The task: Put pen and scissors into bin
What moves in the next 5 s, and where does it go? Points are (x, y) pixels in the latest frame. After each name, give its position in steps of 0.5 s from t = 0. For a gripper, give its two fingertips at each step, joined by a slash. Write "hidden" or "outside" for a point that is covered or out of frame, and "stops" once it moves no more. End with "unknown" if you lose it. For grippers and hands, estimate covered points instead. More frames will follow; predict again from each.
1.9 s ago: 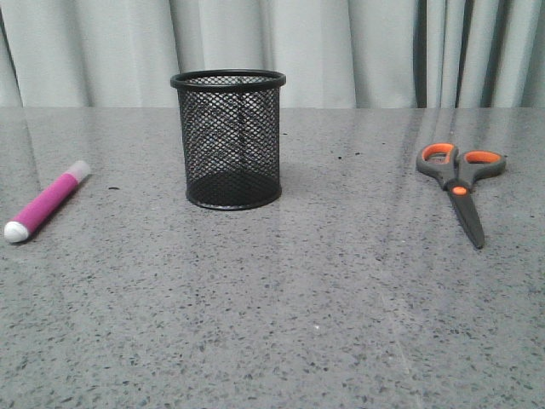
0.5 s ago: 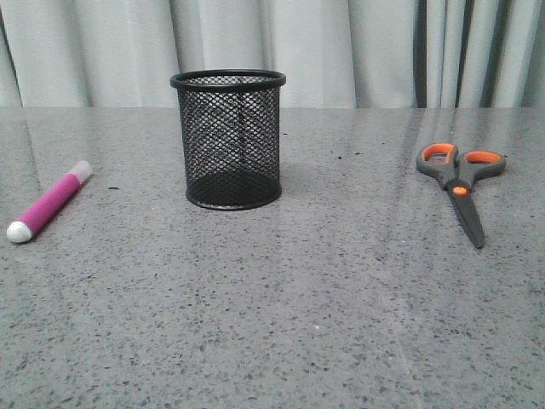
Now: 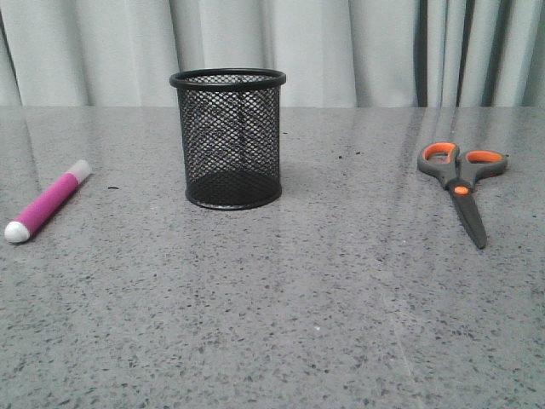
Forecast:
pink pen: (48, 201) (49, 201) (48, 201) (48, 201) (48, 201) (48, 201) (48, 201) (48, 201) (42, 199) (60, 79) (161, 5)
robot's left gripper: outside outside outside outside outside (24, 134)/(57, 130) (61, 175)/(92, 175) (65, 188)/(95, 189) (77, 192)/(87, 192) (88, 92)/(97, 92) outside

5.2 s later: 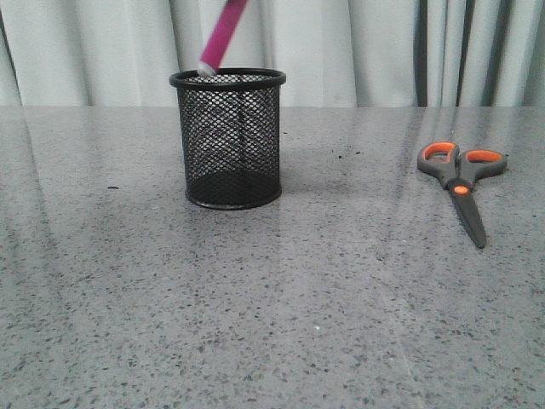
pink pen: (233, 9) (247, 60) (245, 121) (230, 122) stops
gray and orange scissors: (462, 183) (462, 183) (462, 183) (462, 183) (462, 183) (461, 183) (461, 184) (464, 176) (468, 166) (388, 108) (298, 45)
robot's left gripper: outside (277, 27)/(286, 26) (268, 37)/(290, 35) outside outside outside outside stops
robot's right gripper: outside outside outside outside (500, 121)/outside (440, 163)/(488, 162) (434, 184)/(481, 183) (439, 182)/(476, 180) (445, 168)/(468, 167) (433, 3)/(456, 7) outside

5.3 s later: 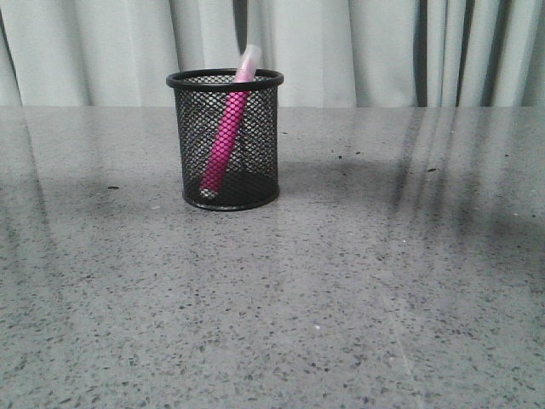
pink pen: (231, 122) (230, 122) (229, 122) (229, 122) (229, 122) (220, 120) (210, 118) stops
gray and orange scissors: (236, 0) (222, 17) (225, 54) (226, 69) (226, 71) (211, 79) (194, 89) stops
robot's right gripper: outside (205, 4)/(225, 9) (207, 28)/(227, 32) (203, 43)/(223, 46) (202, 44)/(224, 47) (199, 45)/(226, 48) (193, 31)/(225, 36) outside outside stops

